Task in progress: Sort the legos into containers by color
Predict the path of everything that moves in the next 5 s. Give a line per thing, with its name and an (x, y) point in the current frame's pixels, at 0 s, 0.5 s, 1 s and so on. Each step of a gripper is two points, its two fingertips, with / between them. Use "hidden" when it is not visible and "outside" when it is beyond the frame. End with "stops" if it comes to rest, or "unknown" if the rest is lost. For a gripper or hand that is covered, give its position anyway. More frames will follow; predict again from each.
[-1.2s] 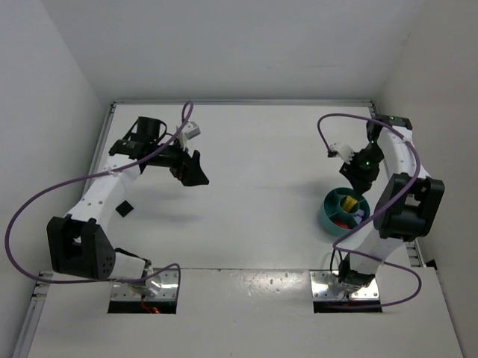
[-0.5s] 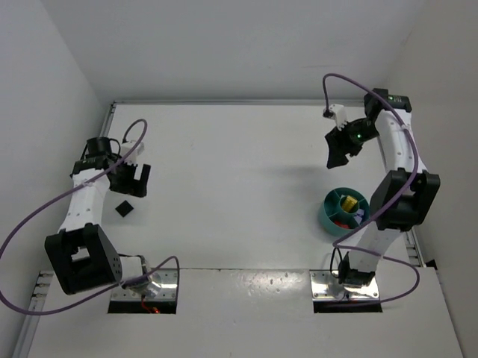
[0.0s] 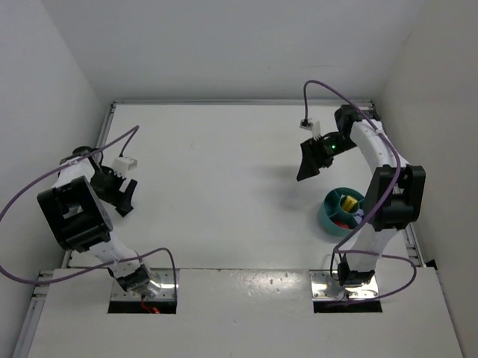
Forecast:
black square lego: (125, 209) (125, 209) (125, 209) (123, 207) (160, 192) (198, 182) (213, 181) (217, 180) (244, 164) (301, 154) hidden
robot's left gripper: (112, 200)/(130, 209) (113, 199)/(129, 210) (113, 203)/(130, 214) (117, 206)/(127, 211) (154, 193)/(161, 200) (197, 176)/(203, 185) (212, 174)/(218, 184) (215, 174)/(221, 184) (209, 165)/(221, 184) (189, 169)/(203, 186) (182, 175)/(196, 188)
robot's right gripper: (298, 179)/(307, 172) (289, 176)/(300, 169) (286, 177)/(297, 169) (286, 178)/(297, 171) (259, 170)/(266, 167) (231, 159)/(236, 166) (218, 166)/(223, 172) (217, 174)/(219, 176) (232, 167)/(233, 167) (300, 151)/(300, 151) (320, 171)/(319, 171)

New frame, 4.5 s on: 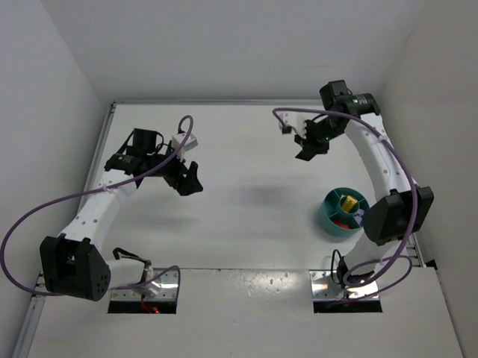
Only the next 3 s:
black square lego: (305, 154) hidden hidden hidden hidden hidden (330, 208)
robot's left gripper: (189, 172)/(202, 188) (181, 175)/(195, 188) (182, 175)/(195, 188) (181, 176)/(194, 188) (179, 176)/(192, 189) (179, 175)/(192, 188) (170, 166)/(186, 175)
robot's right gripper: (304, 154)/(304, 153) (322, 172)/(321, 172) (333, 191)/(332, 191) (333, 199)/(332, 198) (334, 202)/(333, 200) (333, 203)/(326, 196) (305, 136)/(304, 105)

